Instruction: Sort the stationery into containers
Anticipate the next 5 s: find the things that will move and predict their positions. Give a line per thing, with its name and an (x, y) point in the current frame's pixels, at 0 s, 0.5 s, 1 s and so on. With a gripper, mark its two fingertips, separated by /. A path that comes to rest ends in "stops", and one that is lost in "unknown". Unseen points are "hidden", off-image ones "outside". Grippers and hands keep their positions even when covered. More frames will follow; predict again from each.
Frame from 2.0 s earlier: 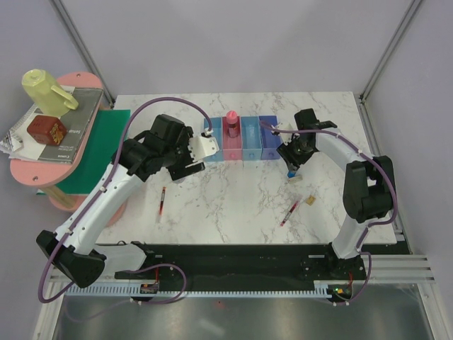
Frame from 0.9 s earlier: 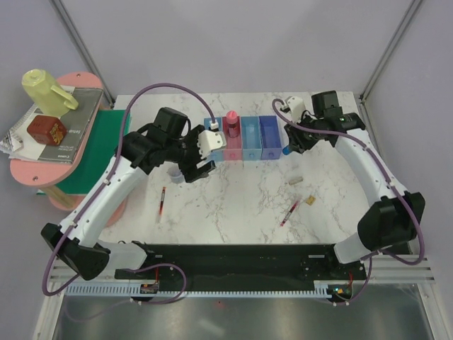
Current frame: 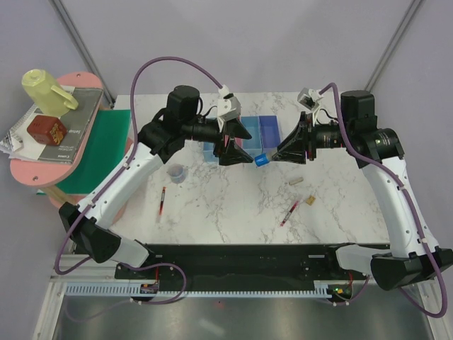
blue-capped glue stick: (266, 157) (263, 151) (261, 141) (262, 142) (261, 147) (262, 149) (262, 151) (262, 152) (263, 150) (245, 144) hidden
robot's left gripper: (252, 138)/(253, 160) (258, 144)/(258, 165) (262, 148)/(261, 167) (263, 149)/(263, 157) (261, 154)/(261, 162) (259, 154)/(260, 162) (259, 153)/(259, 161) (259, 153)/(259, 161) (260, 152)/(260, 160) (248, 145)/(249, 154) (213, 124)/(215, 131)
robot's right gripper: (274, 156)/(275, 150) (271, 147)/(272, 141) (269, 137)/(270, 132) (269, 138)/(270, 132) (270, 147)/(271, 141) (270, 151)/(270, 146) (270, 155)/(270, 149) (269, 156)/(270, 151) (268, 160)/(270, 148) (269, 160)/(274, 145) (272, 160)/(281, 142)

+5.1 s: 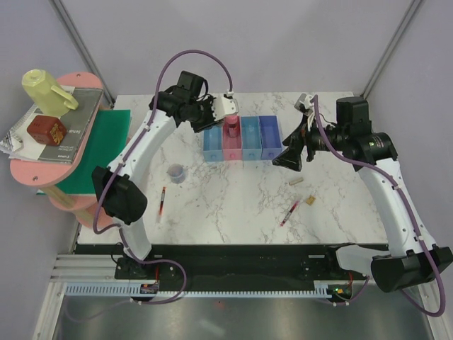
robot's left gripper: (210, 121)/(211, 128) (202, 123)/(202, 130) (201, 124)/(200, 131) (204, 126)/(203, 133) (207, 122)/(206, 128) (208, 121)/(207, 127) (211, 118)/(209, 133) (213, 119)/(210, 133) (205, 116)/(204, 133) (181, 158)/(182, 179) (177, 160)/(181, 179)
robot's right gripper: (273, 161)/(282, 143) (276, 163)/(286, 145) (277, 165)/(287, 147) (277, 166)/(287, 148) (276, 166)/(286, 150) (276, 166)/(287, 151) (277, 167)/(287, 151) (277, 167)/(287, 151) (278, 167)/(288, 150) (281, 170)/(291, 152) (283, 180)/(295, 162)

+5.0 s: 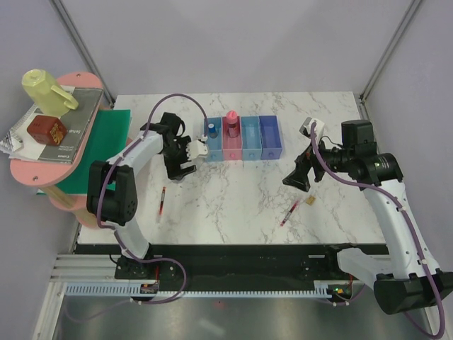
round clear tub: (177, 174) (177, 174) hidden hidden hidden hidden hidden hidden hidden hidden (213, 147)
off-white eraser: hidden hidden hidden (296, 181) (296, 181) (296, 181) (296, 180) hidden hidden (300, 169) (303, 165)
robot's left gripper: (177, 160)/(181, 179) (176, 164)/(179, 176) (177, 160)/(179, 173) (196, 128)/(197, 144) (208, 124)/(209, 138) (215, 129)/(215, 143) (215, 132)/(215, 146) (214, 136)/(214, 149) (214, 135)/(214, 152) (213, 134)/(213, 154) (212, 127)/(212, 148)
robot's right gripper: (283, 180)/(295, 162) (288, 198)/(300, 182) (303, 195)/(312, 175) (306, 187)/(310, 169) (302, 185)/(305, 168) (299, 182)/(300, 168) (299, 178)/(299, 177) (301, 177)/(301, 177) (302, 172)/(302, 172) (297, 174)/(301, 160) (300, 165)/(300, 165)

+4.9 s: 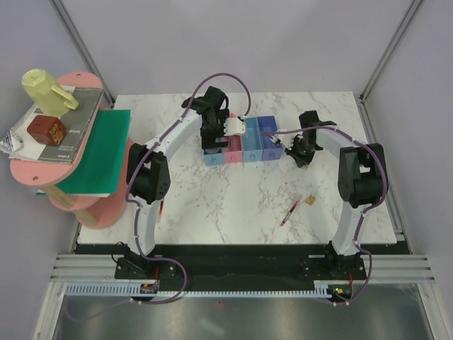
off-white eraser: (302, 166) (309, 159) (293, 132) (277, 127) (272, 130) hidden (272, 130) stops
robot's left gripper: (212, 128)/(212, 149) (210, 117)/(211, 141) (207, 149)/(206, 171) (210, 149)/(209, 170) (210, 142)/(210, 163) (208, 142)/(209, 163) (209, 140)/(209, 161) (207, 139)/(207, 161) (185, 166)/(193, 187) (169, 191)/(180, 210) (165, 194)/(179, 211)
robot's right gripper: (300, 165)/(300, 165) (306, 155)/(306, 155) (290, 119)/(290, 119) (274, 120)/(274, 120) (265, 124)/(265, 124) (268, 126)/(268, 126) (264, 134)/(274, 122) (281, 128)/(295, 112) (293, 176)/(308, 163) (304, 197)/(316, 187) (313, 204)/(322, 193)

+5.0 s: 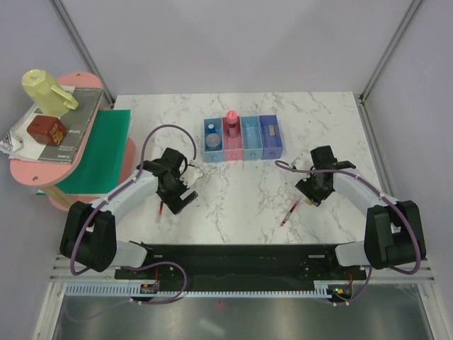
small yellow eraser: (310, 200) hidden hidden hidden hidden hidden hidden hidden hidden (272, 133) (272, 136)
orange-red pen: (161, 204) (161, 204) (161, 204) (161, 204) (161, 204) (166, 202) (171, 184) (191, 146) (233, 124) (252, 118) (253, 119)
robot's left gripper: (165, 194)/(179, 211) (165, 196)/(179, 212) (164, 197)/(178, 213) (161, 198)/(177, 212) (159, 203)/(174, 213) (165, 207)/(165, 207) (169, 191)/(169, 191) (192, 147)/(192, 147) (234, 126)/(234, 126) (253, 121)/(253, 121) (254, 121)/(254, 121)
robot's right gripper: (313, 203)/(323, 193) (308, 209)/(317, 199) (308, 210)/(315, 201) (307, 208)/(314, 199) (306, 205)/(312, 197) (306, 202)/(310, 197) (306, 193)/(311, 188) (300, 161)/(306, 157) (281, 135)/(287, 131) (271, 132)/(277, 129) (268, 133)/(276, 127)

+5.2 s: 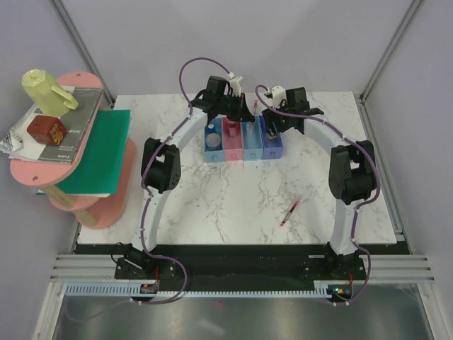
orange-red pen: (253, 119) (255, 127) (246, 136) stops
pink-red pen: (290, 212) (290, 212) (290, 212) (290, 212) (290, 212) (290, 212) (290, 212) hidden hidden (247, 125) (251, 120)
robot's left gripper: (254, 120)/(254, 120) (252, 122)/(255, 123) (249, 131)/(254, 132) (263, 117)/(266, 119) (223, 127)/(228, 134) (195, 154)/(201, 163) (192, 154)/(198, 164) (189, 154)/(196, 164) (186, 163)/(192, 174) (185, 174)/(191, 184) (185, 174)/(191, 185)
robot's right gripper: (267, 131)/(279, 124) (273, 116)/(287, 107) (287, 136)/(300, 122) (303, 168)/(309, 150) (306, 214)/(301, 195) (298, 217)/(291, 204) (297, 216)/(296, 214) (288, 205)/(288, 203) (262, 163)/(263, 162) (246, 130)/(247, 130) (251, 122)/(252, 122)

